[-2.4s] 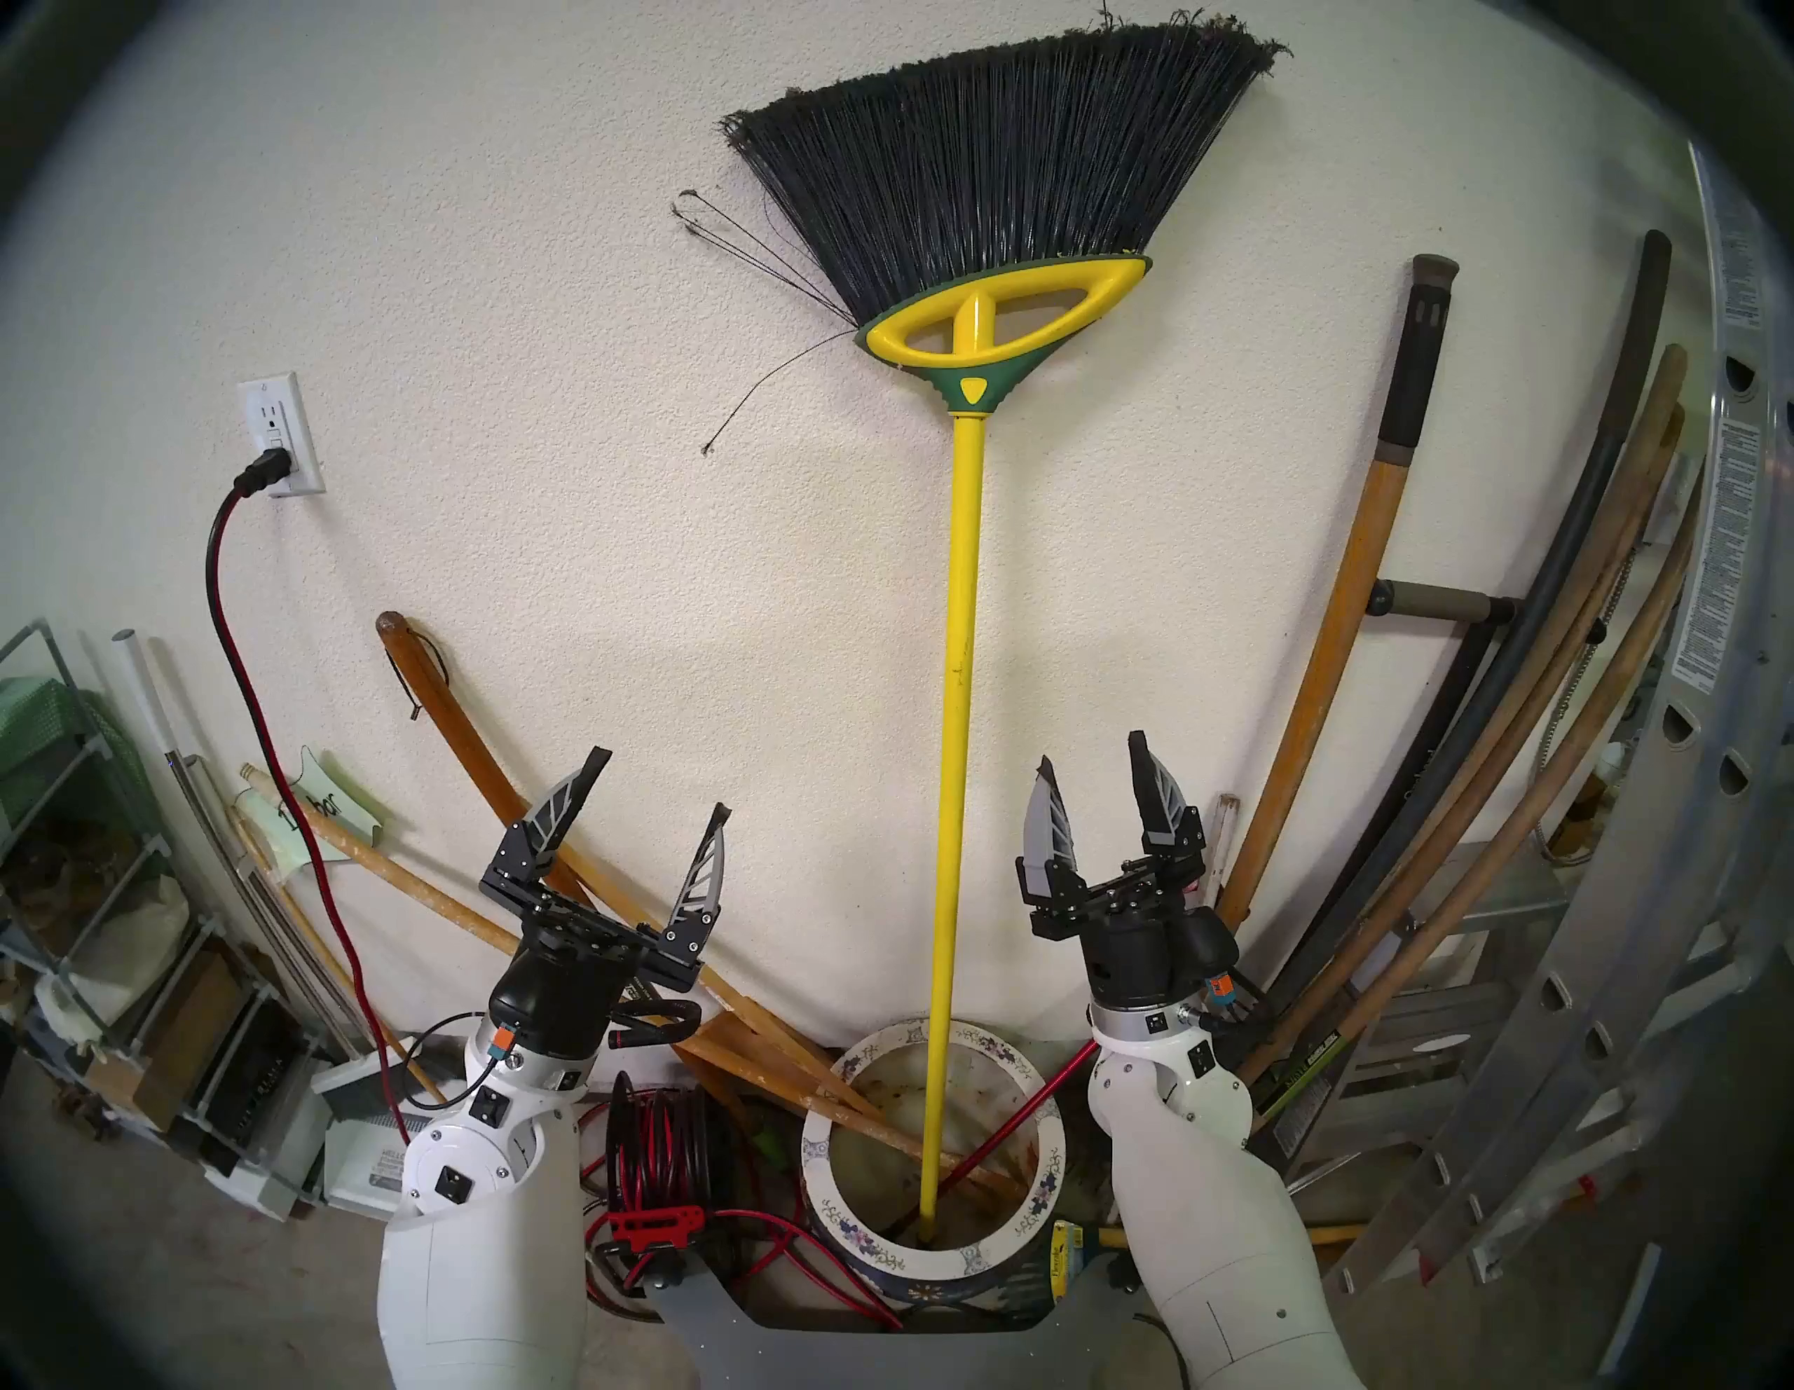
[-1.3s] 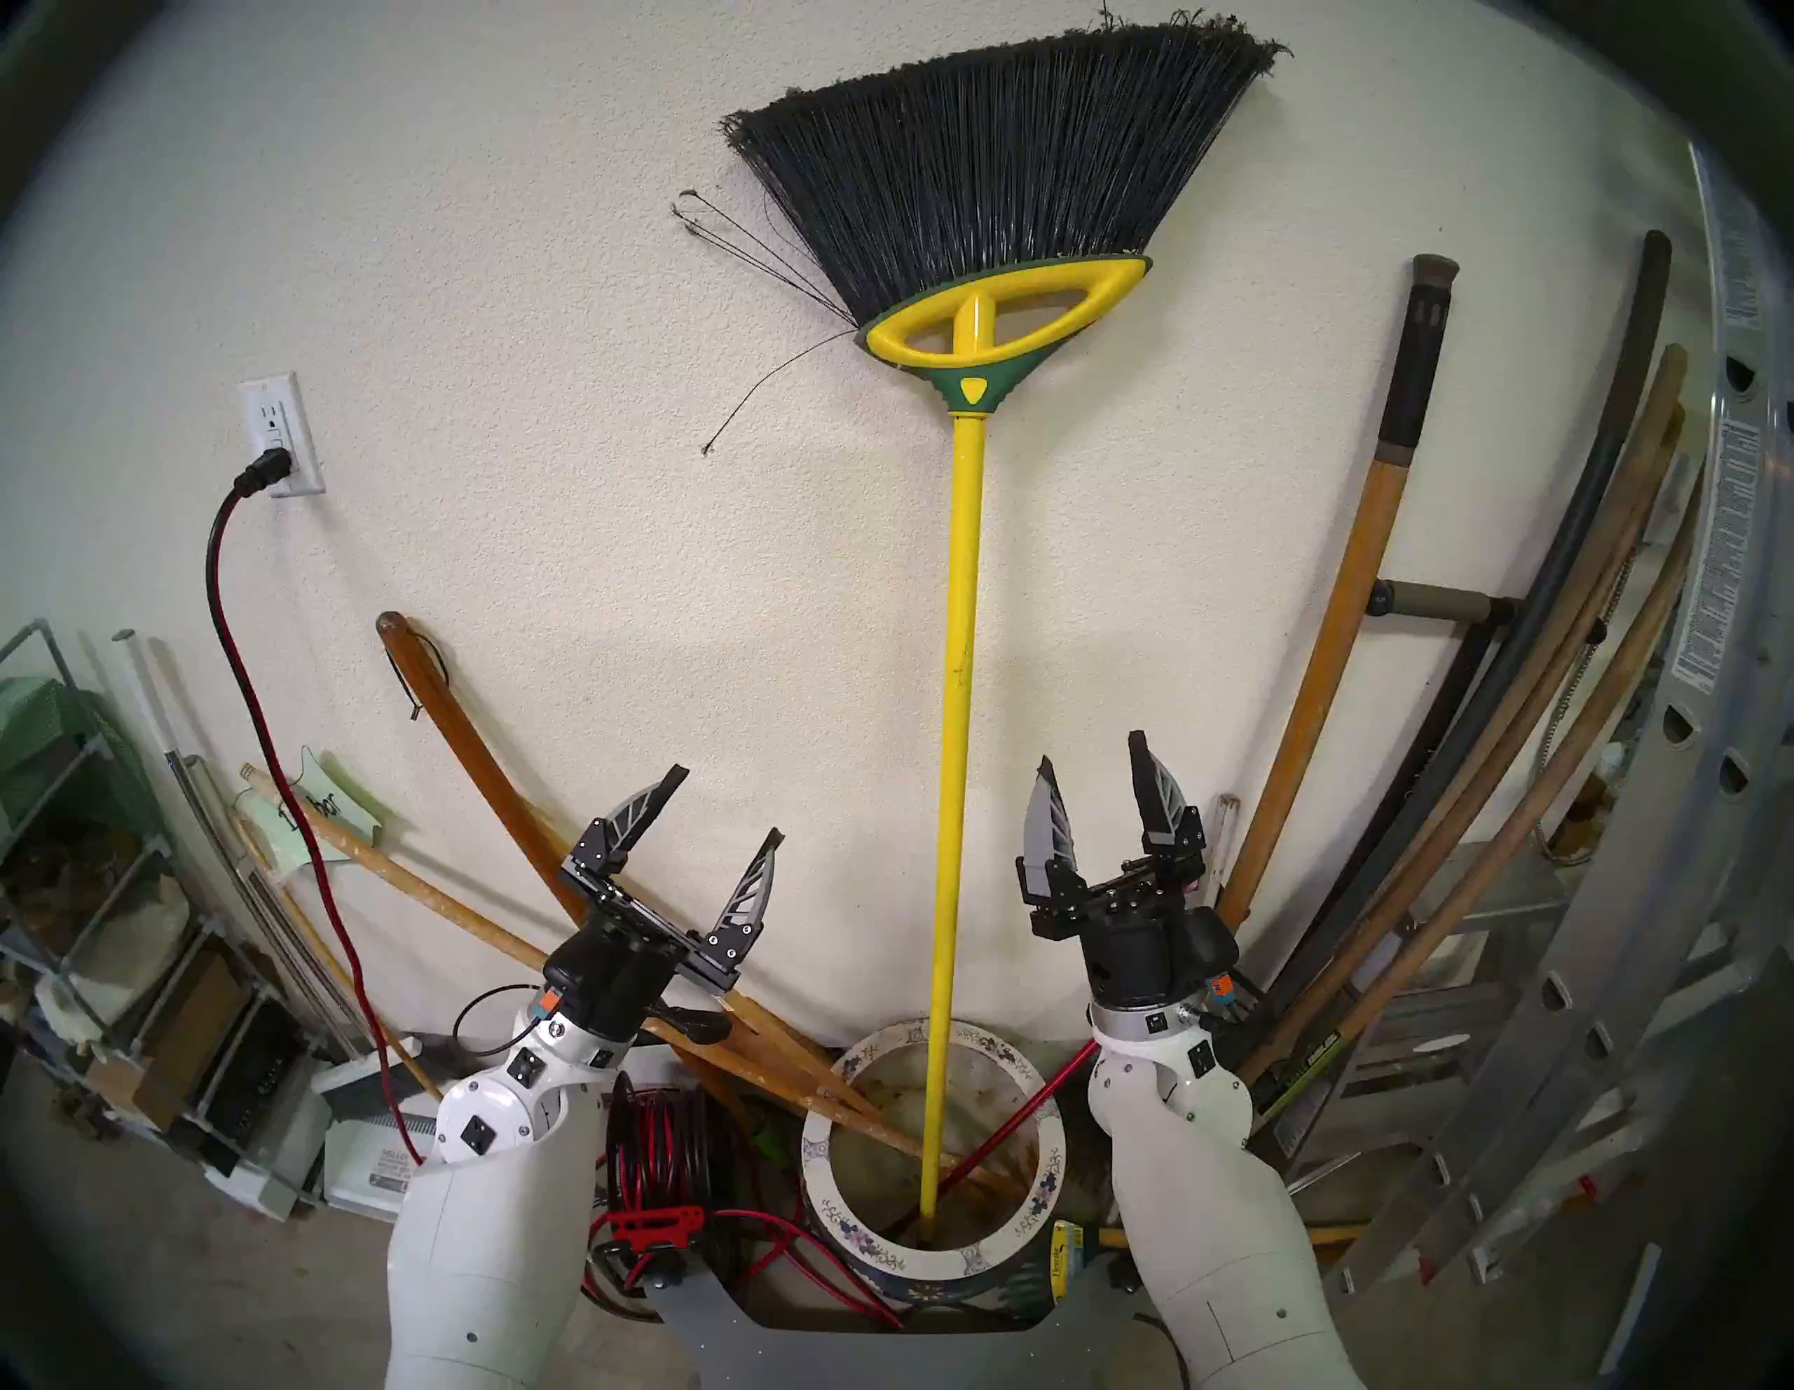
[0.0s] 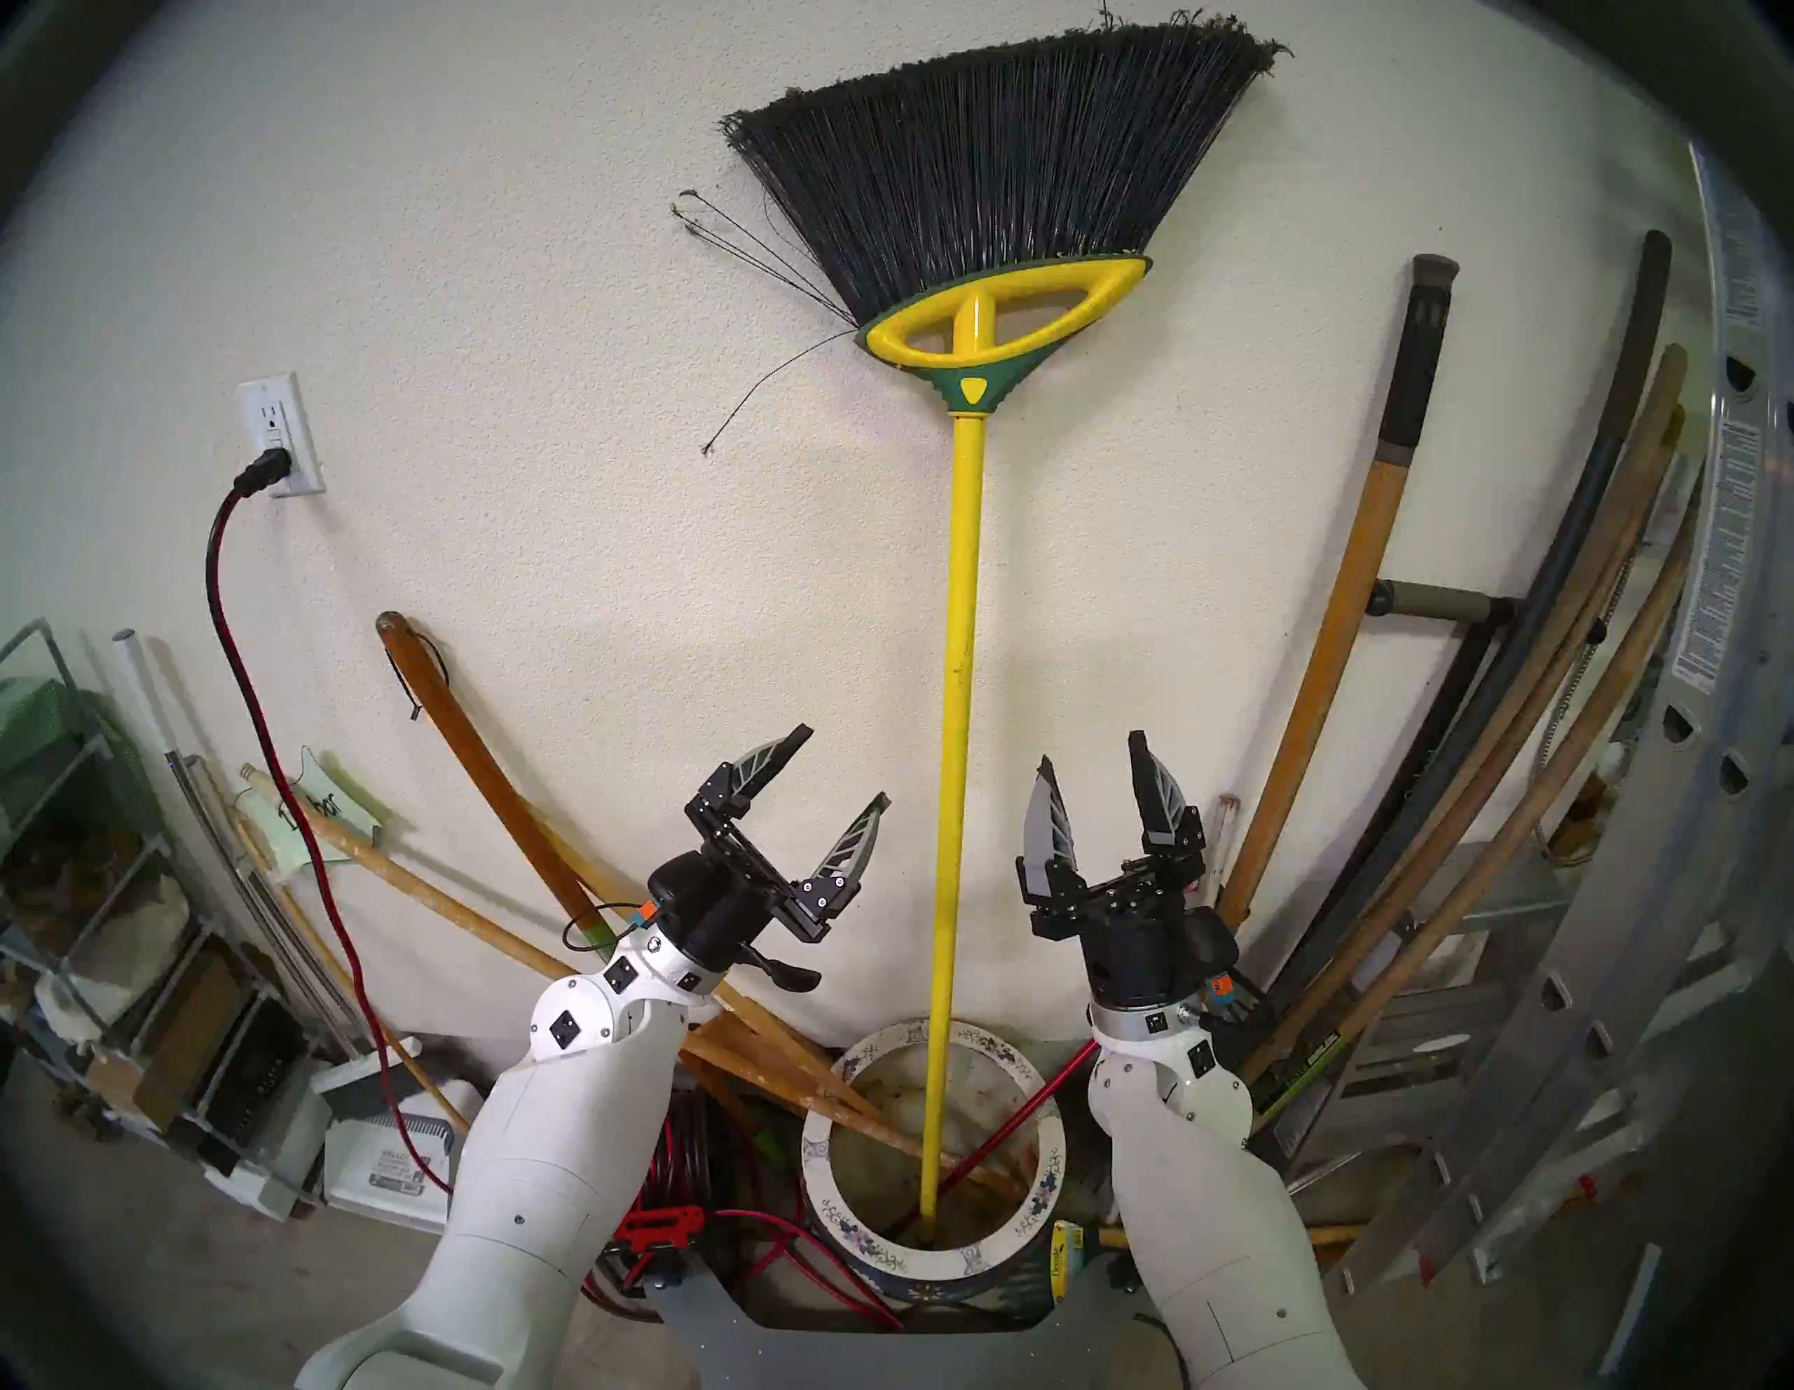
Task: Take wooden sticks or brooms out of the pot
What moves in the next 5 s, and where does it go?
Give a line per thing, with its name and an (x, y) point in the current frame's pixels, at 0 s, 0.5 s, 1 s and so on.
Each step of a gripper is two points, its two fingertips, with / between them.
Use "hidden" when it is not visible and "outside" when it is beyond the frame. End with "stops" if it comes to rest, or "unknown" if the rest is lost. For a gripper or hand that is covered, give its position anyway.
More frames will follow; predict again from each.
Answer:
yellow broom with black bristles: (964, 560) (964, 560) (964, 560) (964, 560) (964, 560) (985, 562) (1011, 564) (1024, 567) stops
robot's left gripper: (808, 732)/(877, 795) (846, 769)/(910, 825) (881, 836)/(937, 887) (920, 870)/(970, 919) (945, 896)/(994, 940) (964, 908)/(1015, 950) (969, 943)/(1020, 984) (982, 954)/(993, 962) stops
robot's right gripper: (1129, 739)/(1047, 763) (1129, 739)/(1047, 763) (1129, 739)/(1047, 763) (1129, 739)/(1047, 763) (1129, 739)/(1047, 763) (1129, 739)/(1047, 763) (1129, 739)/(1047, 763) (1129, 739)/(1047, 763) (1112, 750)/(1033, 774) (1085, 773)/(1017, 794) (1074, 765)/(1013, 783)

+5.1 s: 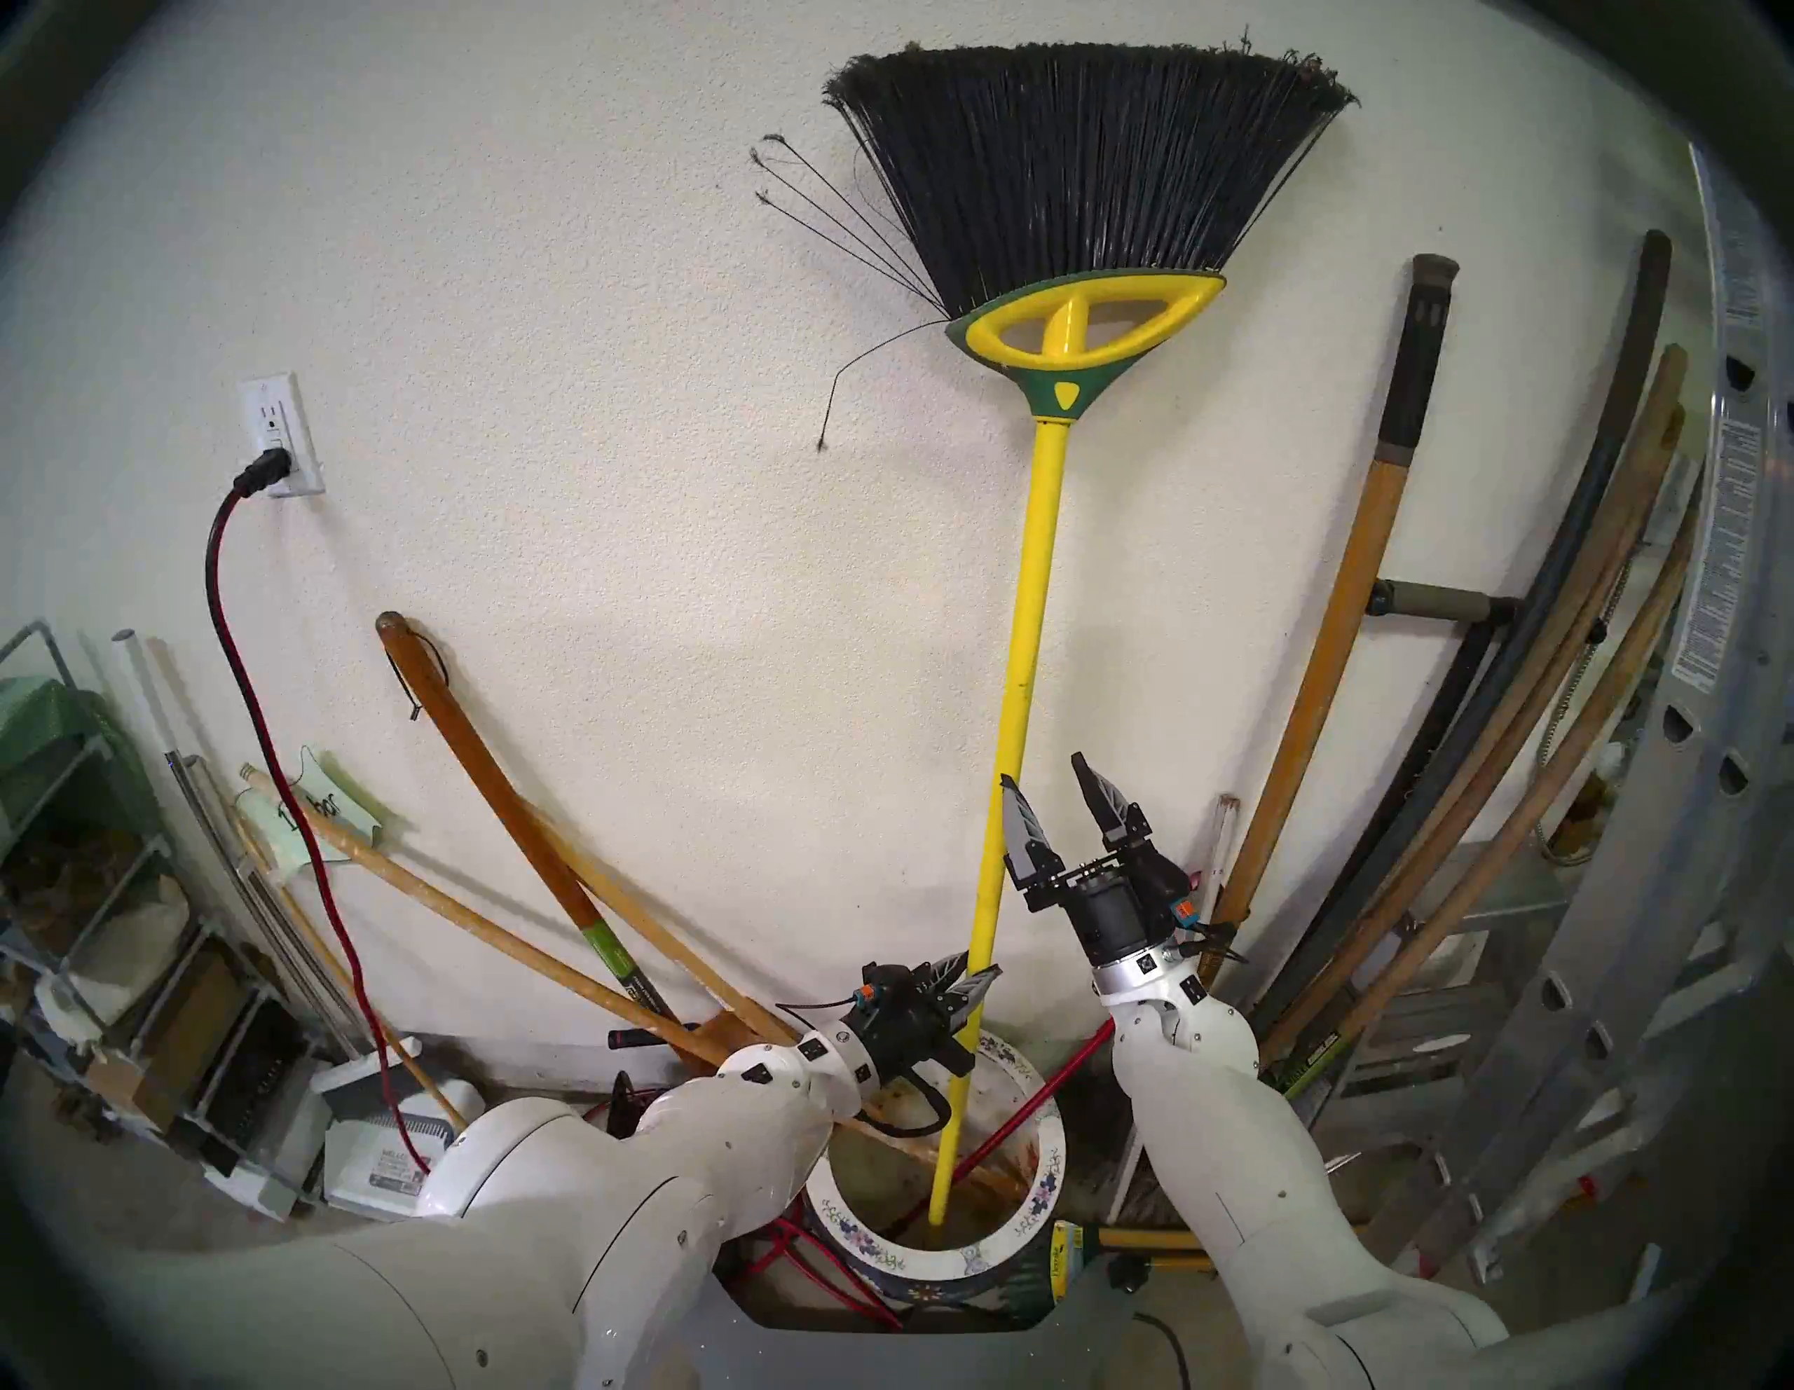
yellow broom with black bristles: (1034, 566) (1020, 566) (1026, 569) (1040, 563) (1060, 538) (1029, 527) (1022, 520) (1016, 507) (1019, 428) (1032, 347) (1029, 275)
robot's left gripper: (980, 954)/(991, 963) (974, 952)/(985, 961) (967, 947)/(978, 955) (971, 980)/(972, 982) (964, 974)/(966, 975) (952, 961)/(967, 973) (919, 931)/(970, 970) (940, 938)/(951, 945) (954, 893)/(964, 902) (947, 827)/(957, 836) (938, 771)/(949, 781)
robot's right gripper: (1071, 758)/(1010, 776) (1032, 728)/(976, 749) (981, 714)/(953, 727) (984, 710)/(973, 716) (992, 693)/(984, 698) (959, 693)/(952, 698) (942, 698)/(936, 703) (937, 694)/(932, 700) (944, 633)/(939, 638) (954, 545)/(948, 547) (947, 468)/(940, 469)

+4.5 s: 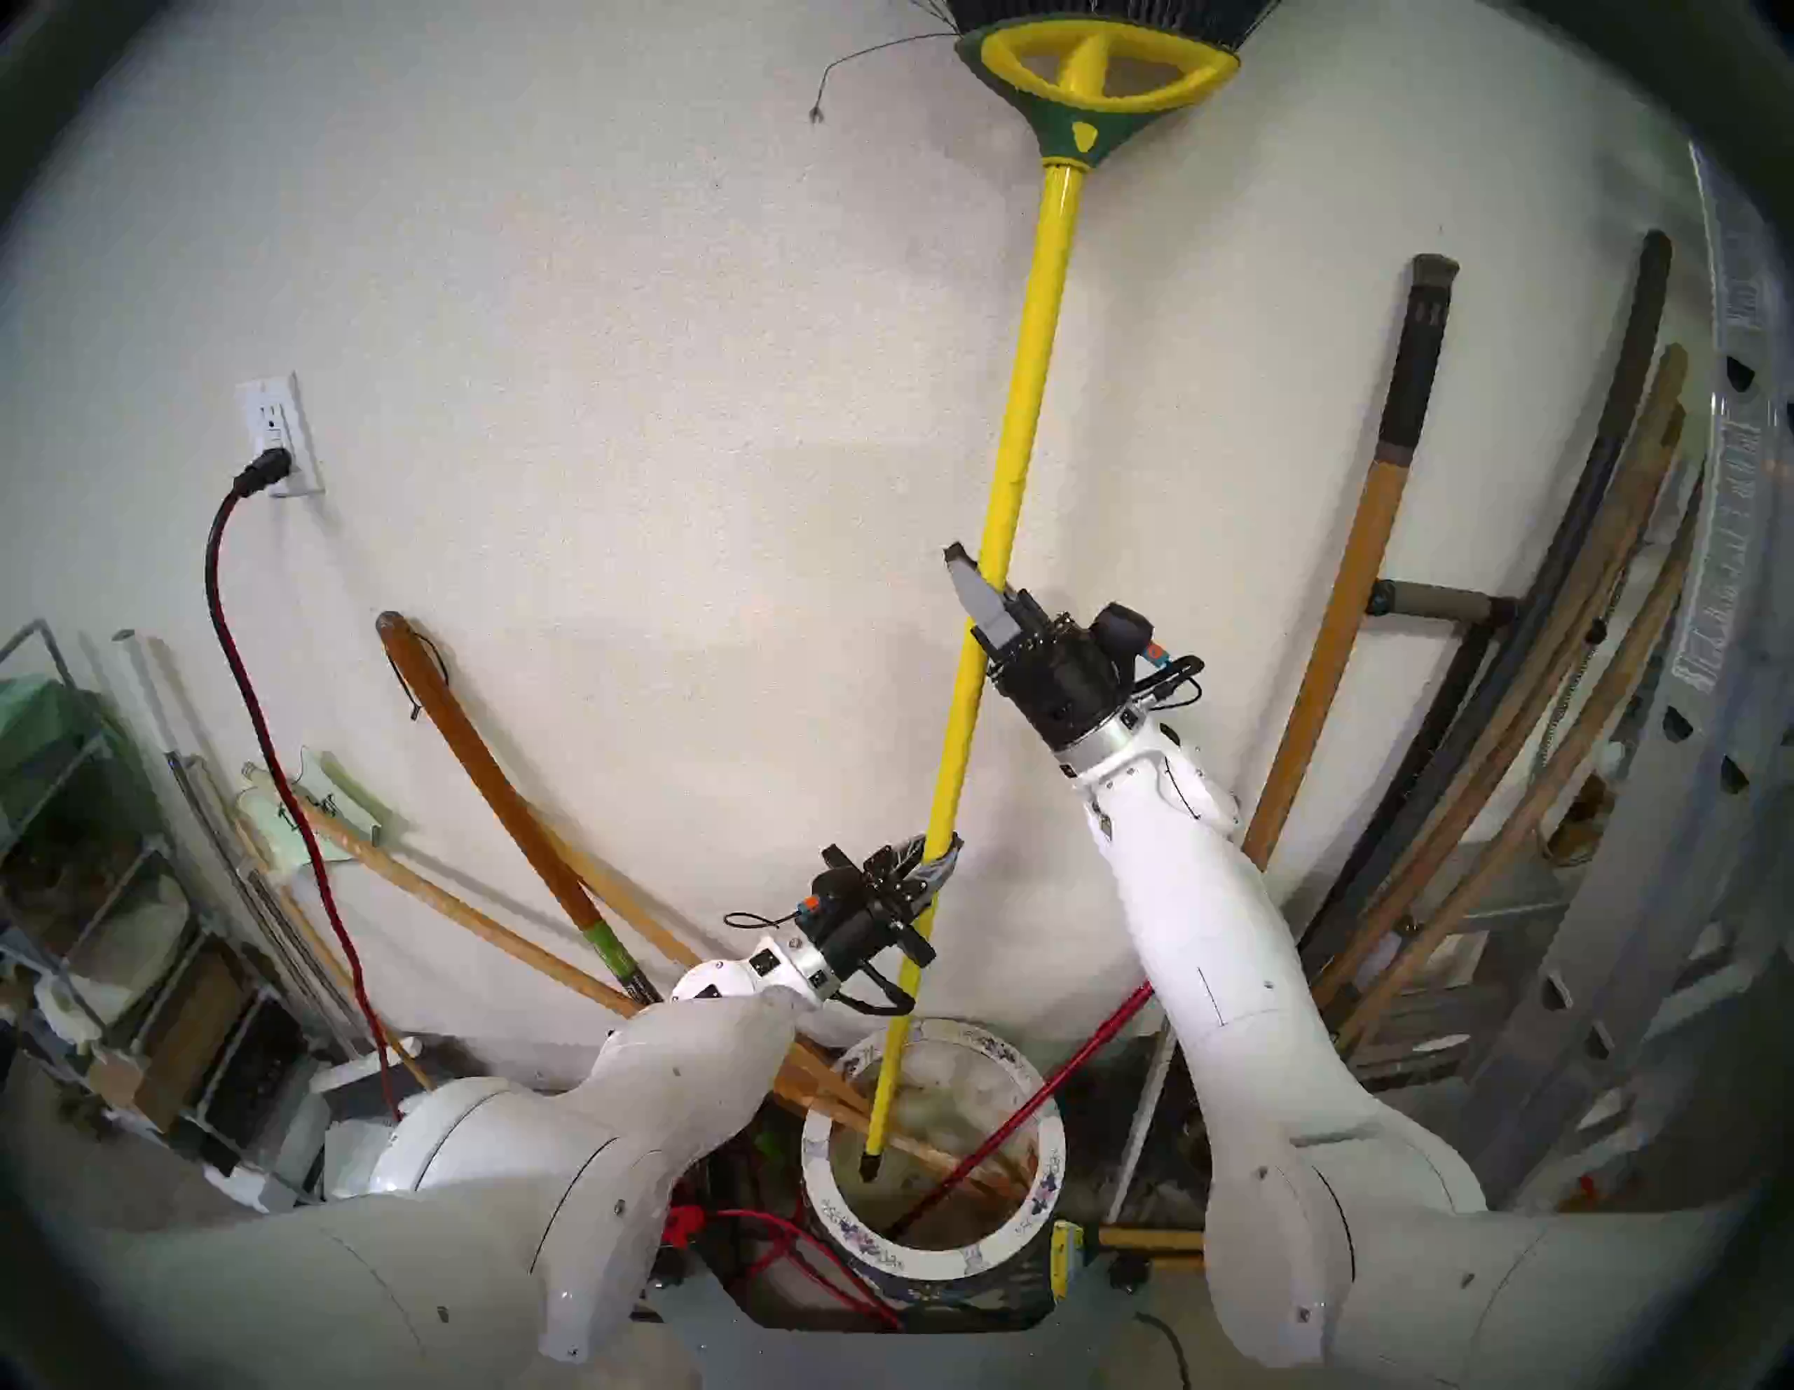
yellow broom with black bristles: (1032, 347) (1029, 275) (1001, 202) (924, 159) (848, 116) (785, 108) (705, 140) (633, 137) (590, 126) (552, 116) (520, 114)
robot's left gripper: (947, 827)/(957, 836) (938, 771)/(949, 781) (934, 711)/(946, 723) (909, 614)/(925, 630) (850, 610)/(867, 626) (819, 652)/(835, 668) (791, 677)/(807, 694) (756, 673)/(771, 691) (732, 674)/(746, 693) (737, 661)/(751, 682) (741, 647)/(756, 673)
robot's right gripper: (954, 545)/(948, 547) (947, 468)/(940, 469) (933, 382)/(927, 381) (874, 243)/(867, 240) (791, 235)/(783, 232) (746, 290)/(738, 287) (686, 322)/(676, 320) (623, 317)/(612, 314) (570, 314)/(556, 310) (554, 285)/(540, 280) (542, 252)/(527, 246)

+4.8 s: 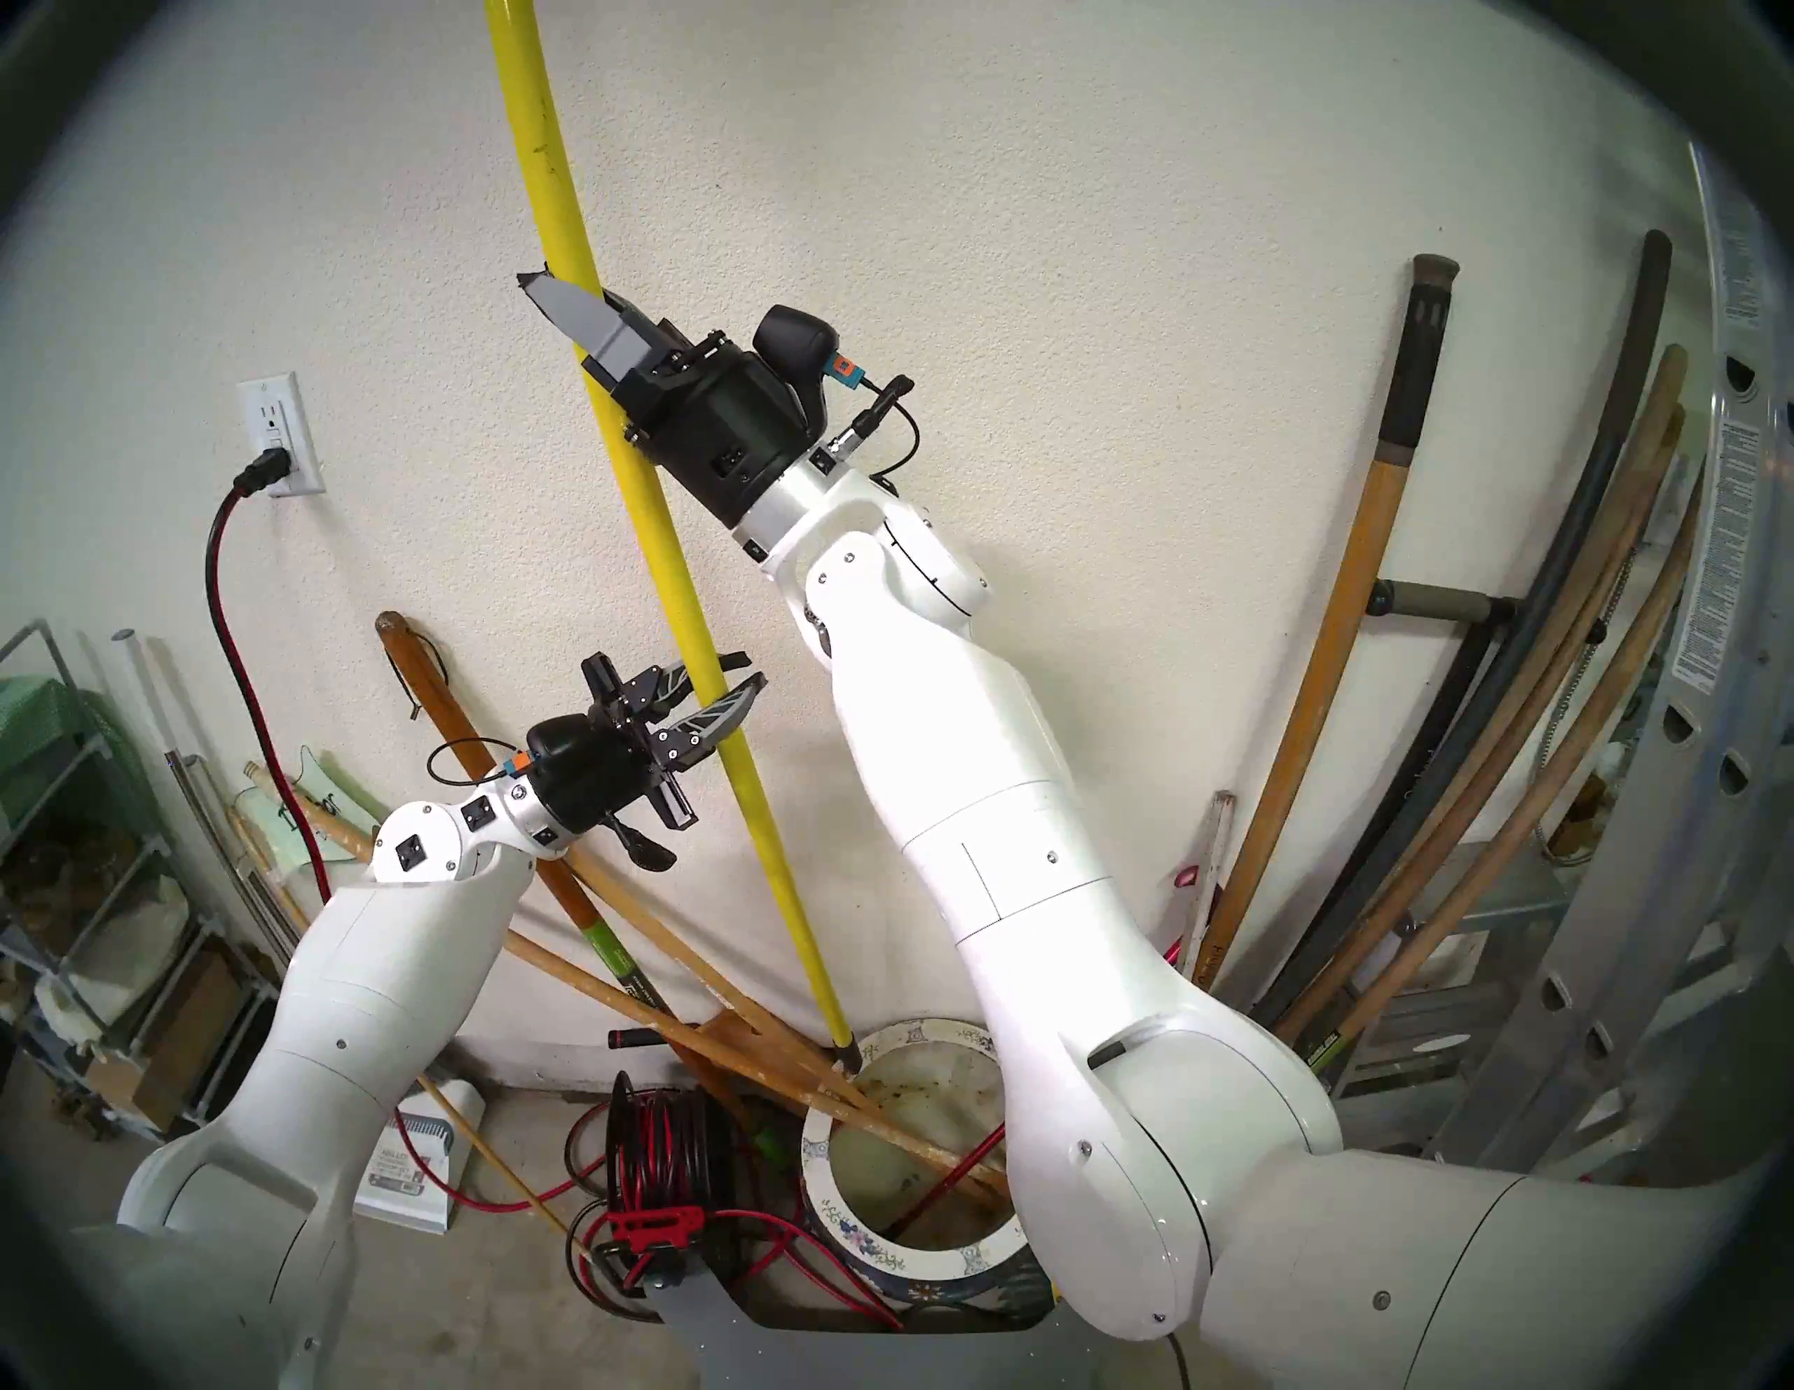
yellow broom with black bristles: (530, 109) (505, 121) (480, 133) (463, 166) (475, 225) (535, 270) (594, 320) (608, 392) (630, 437) (654, 485) (690, 541)
robot's left gripper: (743, 650)/(757, 674) (730, 653)/(743, 682) (710, 682)/(719, 713) (689, 736)/(693, 766) (675, 794)/(678, 821) (670, 830)/(675, 852) (714, 845)/(723, 860) (750, 876)/(760, 890) (745, 889)/(754, 903) (774, 933)/(783, 946) (777, 964)/(785, 978)
robot's right gripper: (550, 261)/(535, 256) (520, 254)/(505, 247) (485, 275)/(470, 267) (472, 333)/(458, 325) (473, 394)/(461, 387) (527, 441)/(515, 434) (602, 496)/(590, 491) (631, 569)/(618, 566) (651, 600)/(638, 597) (667, 658)/(654, 657) (691, 706)/(679, 704)

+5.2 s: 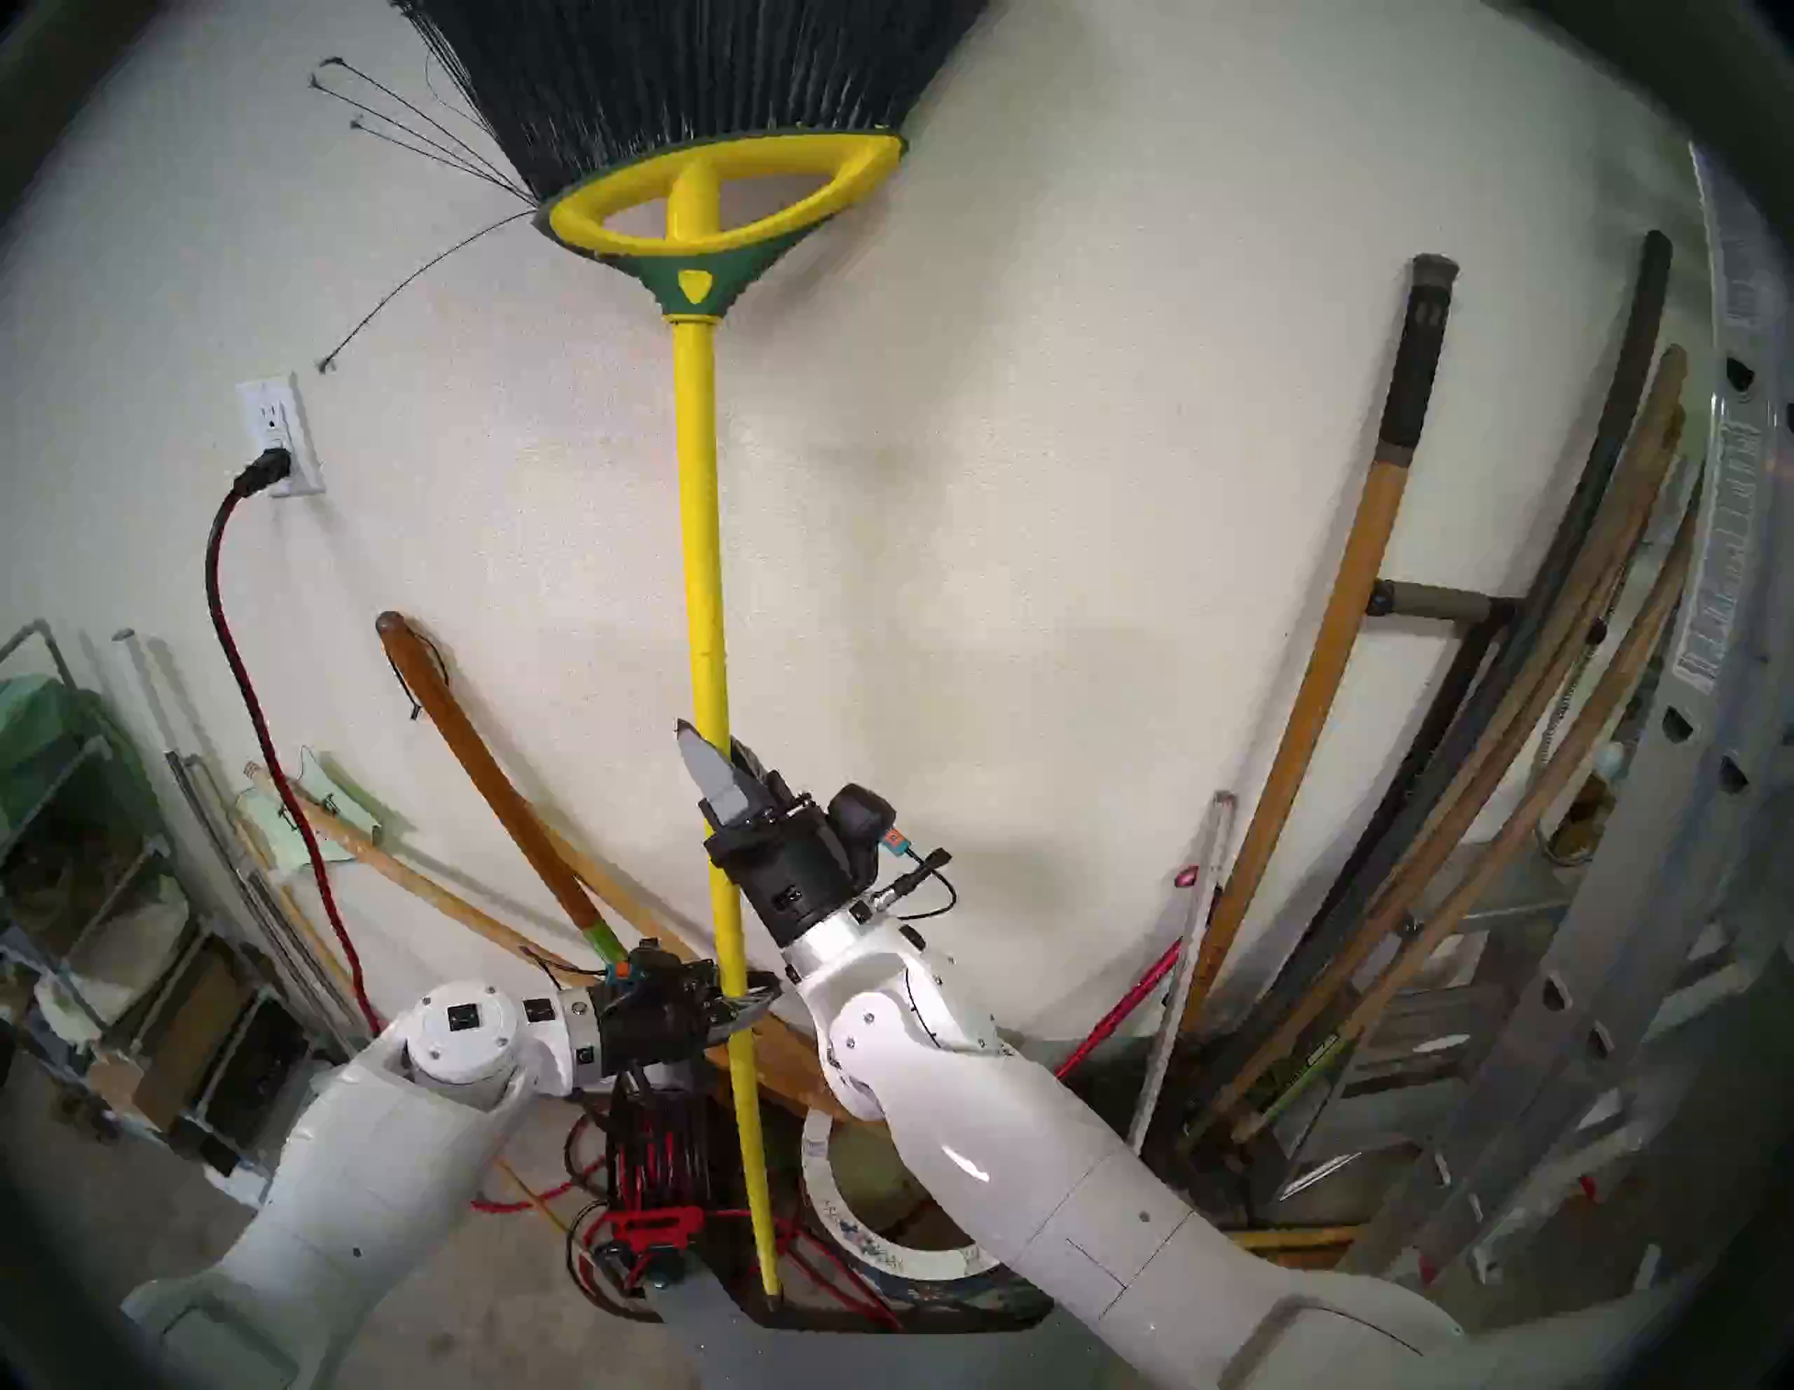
yellow broom with black bristles: (704, 563) (709, 583) (715, 619) (755, 645) (778, 641) (752, 633) (709, 624) (687, 618) stops
robot's left gripper: (773, 971)/(781, 986) (784, 973)/(792, 988) (791, 992)/(799, 1006) (801, 1001)/(810, 1013) (811, 988)/(821, 999) (798, 981)/(809, 991) (773, 971)/(784, 979) (751, 960)/(762, 968) stops
robot's right gripper: (700, 724)/(688, 723) (709, 739)/(698, 738) (717, 770)/(706, 769) (744, 796)/(732, 795) (767, 785)/(754, 785) (749, 779)/(736, 779) (711, 770)/(697, 771) (683, 761)/(670, 763) (683, 756)/(671, 758) (682, 756)/(671, 759) (694, 780)/(619, 808)

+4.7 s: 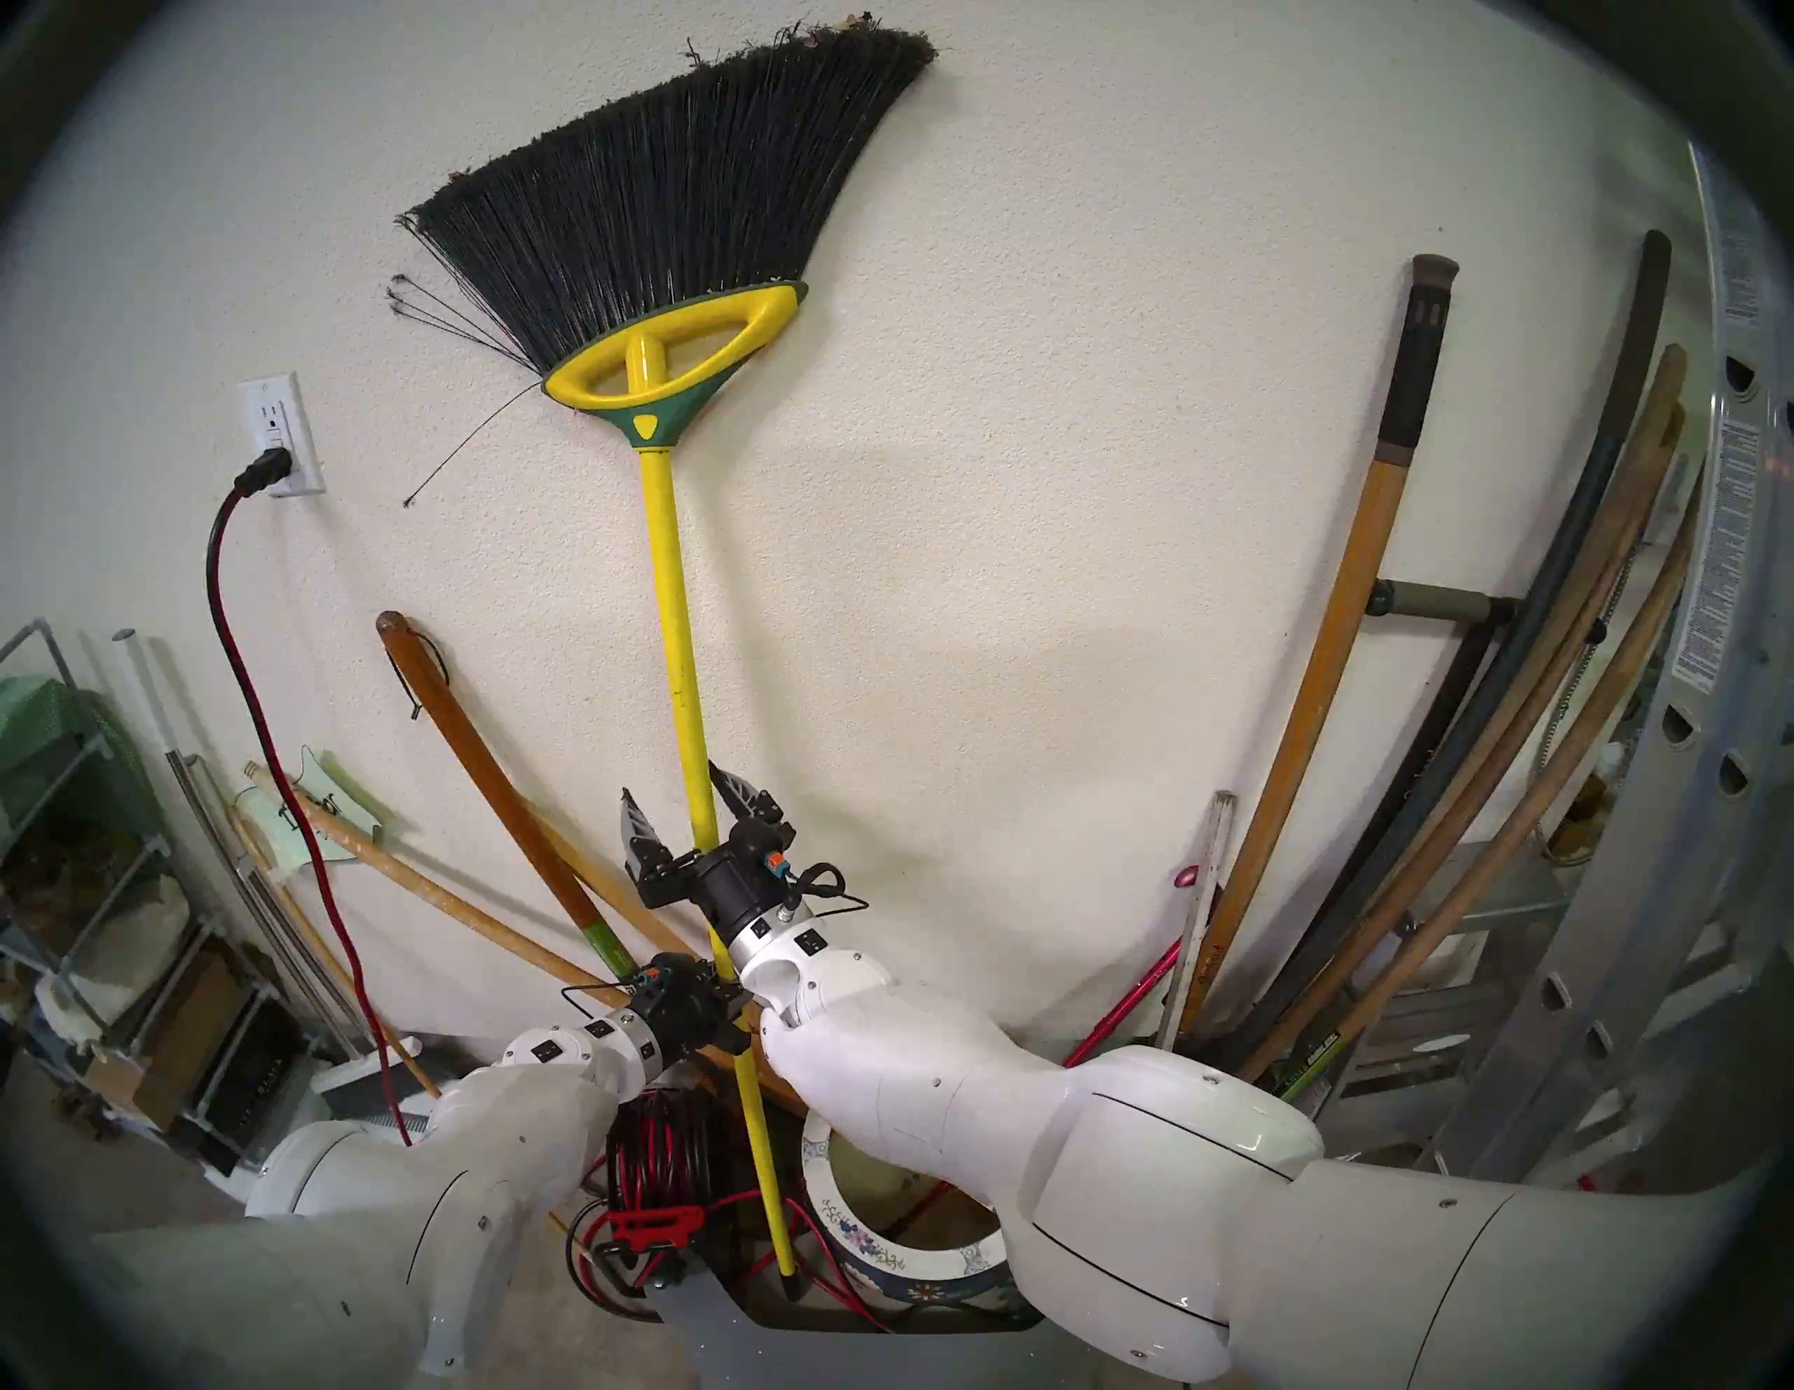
robot's left gripper: (752, 953)/(763, 960) (753, 953)/(765, 960) (753, 953)/(765, 960) (755, 952)/(766, 959) (756, 952)/(768, 959) (758, 952)/(769, 959) (758, 952)/(770, 959) (758, 951)/(770, 957) (757, 949)/(769, 956) (747, 890)/(802, 920) (746, 875)/(801, 906)
robot's right gripper: (668, 778)/(656, 781) (697, 779)/(621, 807) (723, 750)/(646, 770) (739, 705)/(660, 724) (786, 611)/(703, 624) (967, 552)/(886, 554) (1164, 533)/(1081, 531) (1286, 552)/(1196, 547) (1313, 589)/(1220, 582) (1319, 600)/(1223, 593) (1318, 603)/(1221, 596)

